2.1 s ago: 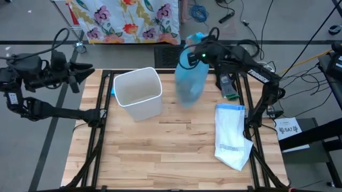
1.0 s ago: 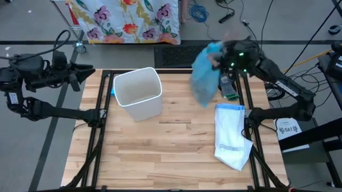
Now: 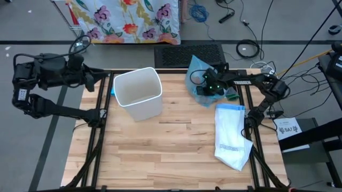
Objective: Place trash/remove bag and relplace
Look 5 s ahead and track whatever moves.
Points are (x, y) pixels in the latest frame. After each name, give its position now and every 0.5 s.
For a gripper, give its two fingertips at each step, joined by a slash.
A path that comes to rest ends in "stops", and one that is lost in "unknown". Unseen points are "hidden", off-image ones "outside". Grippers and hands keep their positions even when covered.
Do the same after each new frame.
robot's left gripper: (107, 71)/(110, 74) (107, 71)/(110, 74) (107, 71)/(109, 74) (107, 71)/(109, 74) (107, 71)/(109, 74) (107, 71)/(109, 74) (106, 71)/(109, 74) (105, 73)/(108, 76) (103, 72)/(106, 76) (98, 72)/(100, 77) (94, 72)/(97, 77)
robot's right gripper: (203, 96)/(203, 96) (203, 88)/(207, 88) (208, 90)/(213, 90) (220, 97)/(226, 97) (223, 89)/(229, 88) (219, 74)/(219, 74) (204, 80)/(204, 80) (193, 88)/(193, 88) (194, 84)/(194, 84) (206, 77)/(206, 77) (220, 96)/(220, 96)

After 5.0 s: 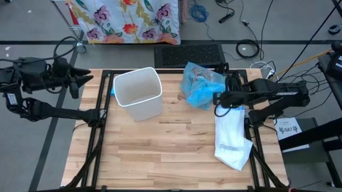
white trash bag with blue rim: (232, 137) (232, 137) (232, 137) (232, 137) (231, 134) (229, 128) (202, 110) (176, 92) (163, 87) (159, 92) (155, 97)
robot's left gripper: (94, 72)/(97, 77) (93, 72)/(96, 77) (94, 74)/(96, 78) (94, 74)/(96, 78) (95, 74)/(97, 76) (96, 73)/(99, 77) (82, 71)/(85, 75) (96, 79)/(98, 83) (111, 84)/(113, 89) (115, 84)/(116, 90) (123, 75)/(123, 80)
robot's right gripper: (220, 96)/(220, 96) (224, 107)/(226, 107) (222, 113)/(227, 114) (222, 111)/(230, 112) (228, 113)/(230, 113) (229, 100)/(229, 100) (206, 89)/(206, 89) (169, 66)/(169, 66) (161, 48)/(161, 48) (170, 34)/(170, 34) (141, 54)/(141, 54)

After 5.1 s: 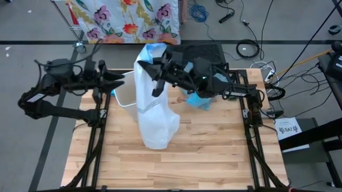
white trash bag with blue rim: (154, 98) (150, 99) (151, 101) (152, 102) (147, 101) (142, 96) (127, 81) (111, 67) (113, 65) (119, 67) (116, 73)
robot's left gripper: (127, 76)/(127, 82) (140, 79)/(140, 84) (141, 77)/(141, 82) (146, 81)/(146, 81) (133, 77)/(133, 77) (126, 69)/(126, 69) (105, 46)/(105, 46) (82, 33)/(82, 33) (73, 32)/(73, 32) (70, 32)/(70, 32) (76, 34)/(76, 34)
robot's right gripper: (139, 57)/(139, 57) (137, 69)/(137, 69) (137, 72)/(137, 72) (137, 72)/(137, 72) (139, 69)/(139, 69) (141, 86)/(143, 80) (139, 102)/(139, 100) (121, 84)/(121, 84) (136, 38)/(136, 38) (150, 22)/(150, 22) (183, 5)/(183, 5)

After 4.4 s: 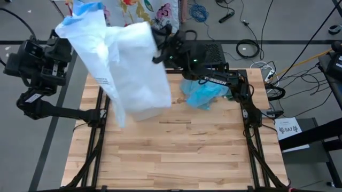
white trash bag with blue rim: (119, 66) (116, 72) (114, 79) (110, 85) (111, 73) (113, 67) (115, 61) (114, 60) (118, 59) (123, 38) (127, 51)
robot's left gripper: (70, 33)/(70, 33) (72, 33)/(72, 33) (76, 32)/(76, 32) (84, 29)/(84, 29) (87, 20)/(87, 20) (73, 21)/(73, 21) (79, 26)/(79, 26) (84, 27)/(84, 27) (89, 25)/(89, 25) (83, 26)/(83, 26) (84, 35)/(84, 35)
robot's right gripper: (145, 26)/(145, 26) (174, 7)/(174, 7) (148, 29)/(148, 29) (128, 96)/(128, 96) (127, 99)/(127, 99) (134, 47)/(134, 47) (133, 48)/(133, 48) (131, 65)/(131, 65) (118, 94)/(118, 94) (131, 58)/(131, 58) (132, 78)/(132, 78)

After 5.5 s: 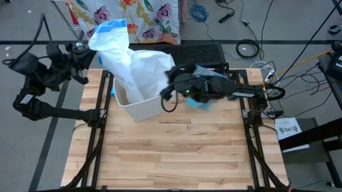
white trash bag with blue rim: (131, 63) (122, 62) (117, 66) (117, 65) (126, 73) (135, 81) (137, 81) (137, 80) (137, 80) (134, 81) (134, 81)
white plastic bin: (138, 94) (138, 94) (138, 94) (141, 94) (143, 94) (146, 94) stops
robot's left gripper: (100, 47)/(100, 47) (82, 46)/(82, 46) (88, 50)/(88, 50) (91, 53)/(91, 53) (102, 70)/(102, 70) (120, 97)/(120, 97) (126, 98)/(126, 99) (127, 91)/(128, 92) (122, 95)/(125, 101) (102, 88)/(104, 93) (99, 80)/(103, 84)
robot's right gripper: (164, 72)/(164, 72) (162, 74)/(162, 74) (134, 85)/(134, 85) (135, 81)/(135, 81) (149, 84)/(149, 84) (155, 76)/(155, 76) (160, 71)/(160, 71) (159, 73)/(159, 73) (156, 75)/(156, 75) (157, 72)/(157, 72) (158, 69)/(158, 69)

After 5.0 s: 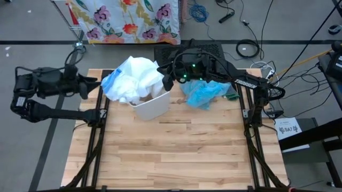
white trash bag with blue rim: (134, 81) (136, 81) (138, 81) (141, 88) (144, 95) (143, 95) (142, 95) (140, 95) (142, 97) (144, 100) (146, 103)
robot's left gripper: (99, 80)/(103, 84) (106, 77)/(111, 78) (128, 76)/(129, 77) (148, 83)/(148, 83) (153, 105)/(153, 105) (139, 88)/(139, 88) (132, 75)/(132, 75) (117, 76)/(117, 76) (128, 84)/(128, 84) (161, 85)/(161, 85) (164, 89)/(164, 89)
robot's right gripper: (158, 69)/(158, 69) (160, 72)/(160, 72) (162, 74)/(162, 74) (166, 71)/(166, 71) (164, 66)/(164, 66) (163, 73)/(163, 73) (163, 75)/(163, 75) (158, 72)/(158, 72) (153, 71)/(153, 71) (168, 65)/(168, 65) (168, 79)/(168, 79)

